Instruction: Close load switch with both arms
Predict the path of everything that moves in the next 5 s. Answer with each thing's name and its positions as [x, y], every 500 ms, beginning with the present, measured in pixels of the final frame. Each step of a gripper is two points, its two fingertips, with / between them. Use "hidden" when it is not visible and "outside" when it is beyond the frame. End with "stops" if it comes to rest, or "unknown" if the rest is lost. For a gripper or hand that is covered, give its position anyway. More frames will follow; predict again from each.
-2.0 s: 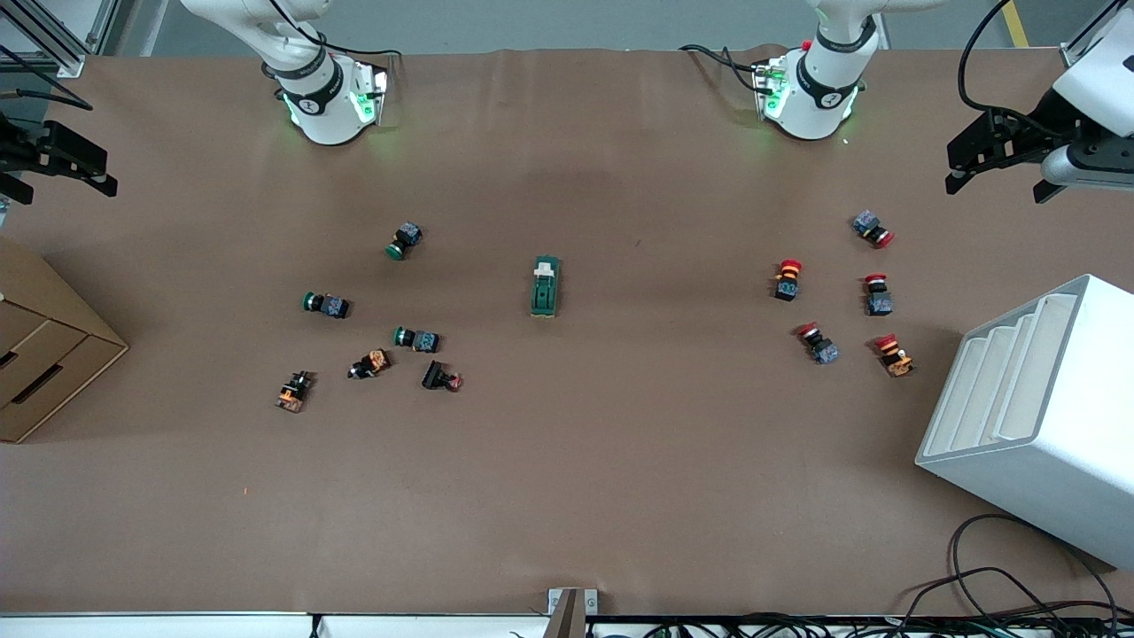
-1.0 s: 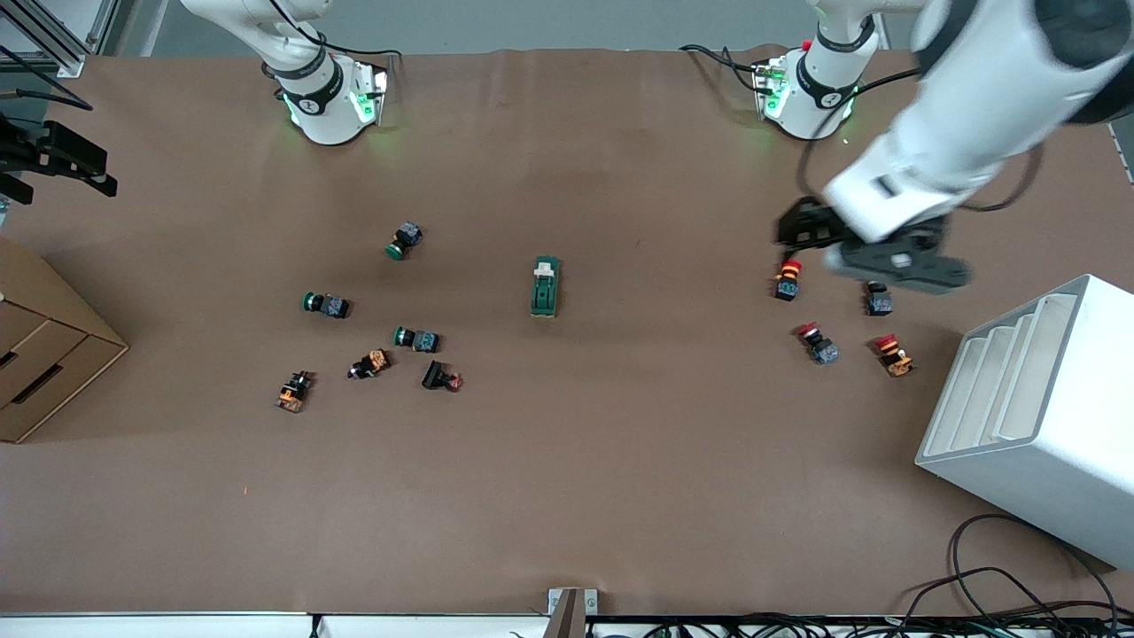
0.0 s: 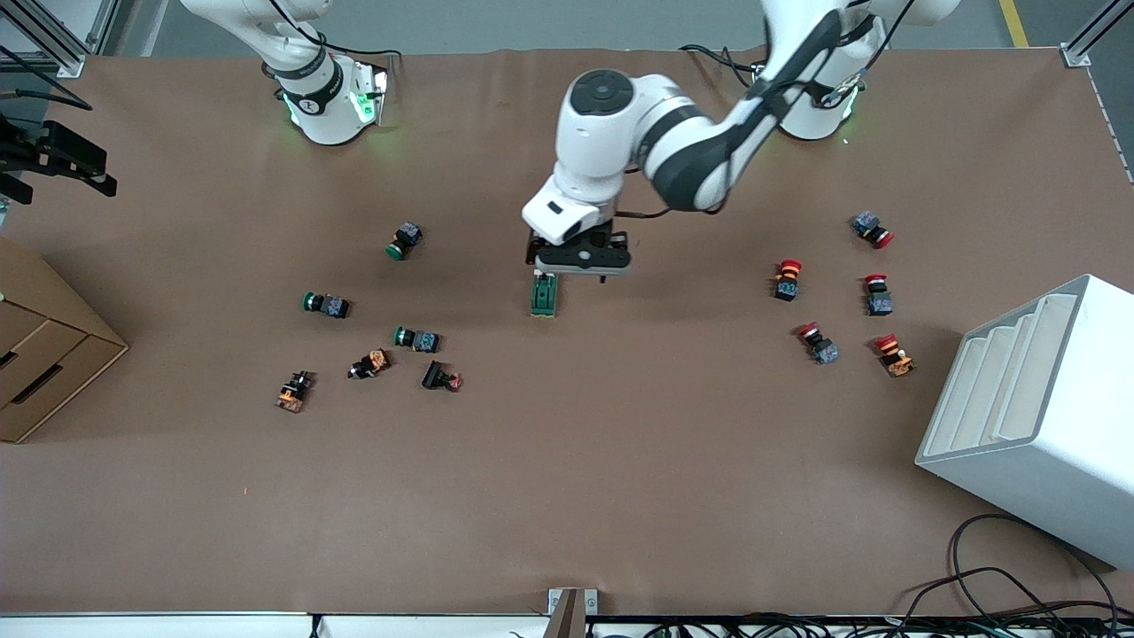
robot's left gripper: [544, 276]/[597, 278] [517, 269]/[565, 268] [509, 256]/[553, 260] [525, 259]/[568, 264] stops
robot's right gripper: [33, 196]/[111, 190] [31, 227]/[105, 224] [60, 299]/[124, 299] [140, 288]/[196, 313] [346, 284]/[374, 332] [483, 269]/[495, 315] [520, 263]/[528, 306] [542, 259]/[549, 300] [543, 257]/[549, 296] [542, 264]/[549, 302] [541, 267]/[547, 305]

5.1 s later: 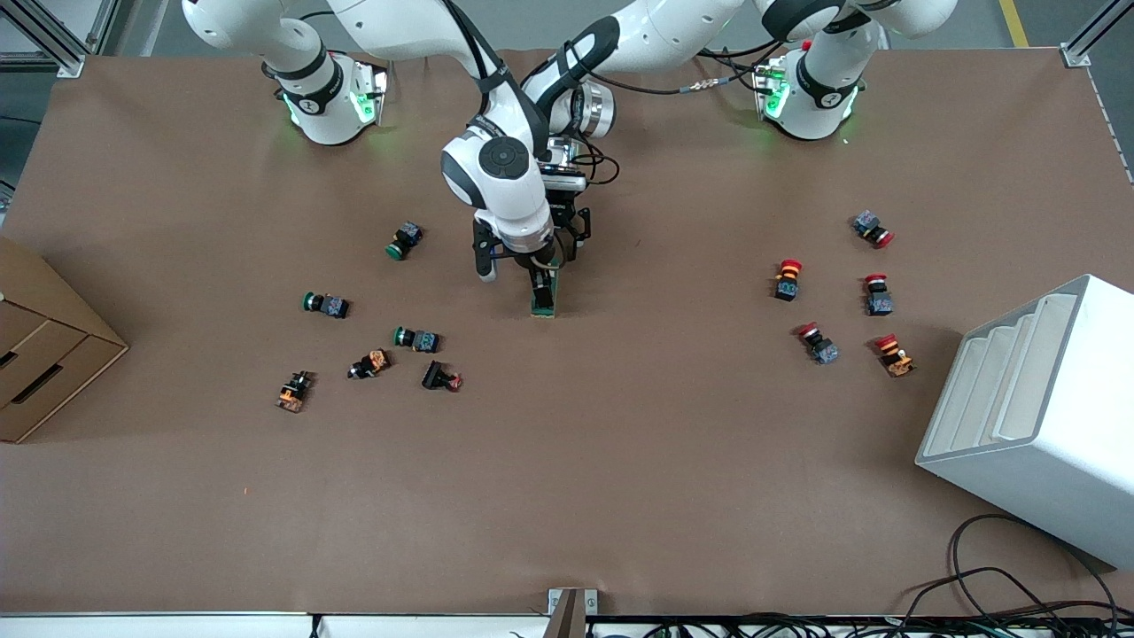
robot's left gripper: [531, 256]/[573, 259] [531, 256]/[573, 259] [531, 256]/[573, 259] [530, 256]/[573, 259] [530, 257]/[572, 261] [527, 258]/[569, 261] [517, 248]/[562, 246] [507, 248]/[557, 237] [570, 282]/[631, 266] [720, 310]/[787, 292] [879, 285]/[956, 276]
robot's right gripper: [541, 267]/[547, 305] [538, 290]/[541, 329] [541, 300]/[544, 339] [542, 309]/[544, 348] [543, 320]/[545, 360] [470, 363]/[480, 409] [327, 365]/[367, 399] [156, 335]/[212, 346] [35, 311]/[106, 318] [61, 298]/[131, 302] [52, 281]/[124, 284]

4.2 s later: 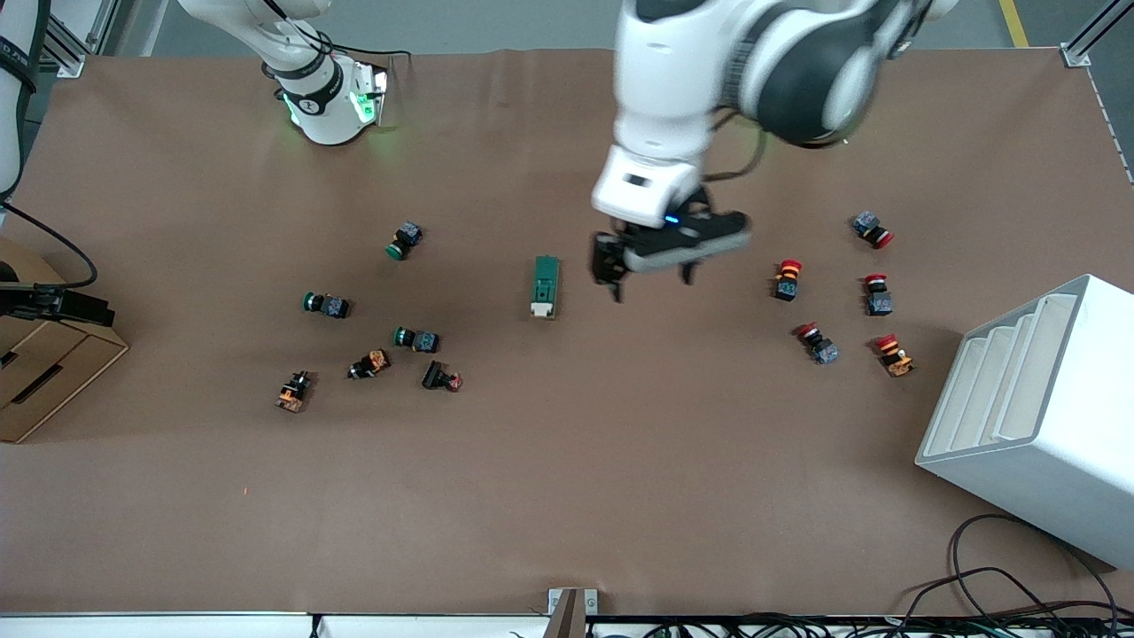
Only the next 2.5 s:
robot's left gripper: [617, 298]/[680, 281] [779, 301]/[851, 285] [917, 274]/[995, 269] [944, 221]/[1027, 223] [955, 181]/[1037, 186] [961, 169]/[1045, 176]
robot's right gripper: [35, 312]/[107, 319] [70, 294]/[140, 296] [52, 278]/[120, 280] [63, 269]/[135, 268] [57, 223]/[130, 221] [43, 197]/[119, 195]

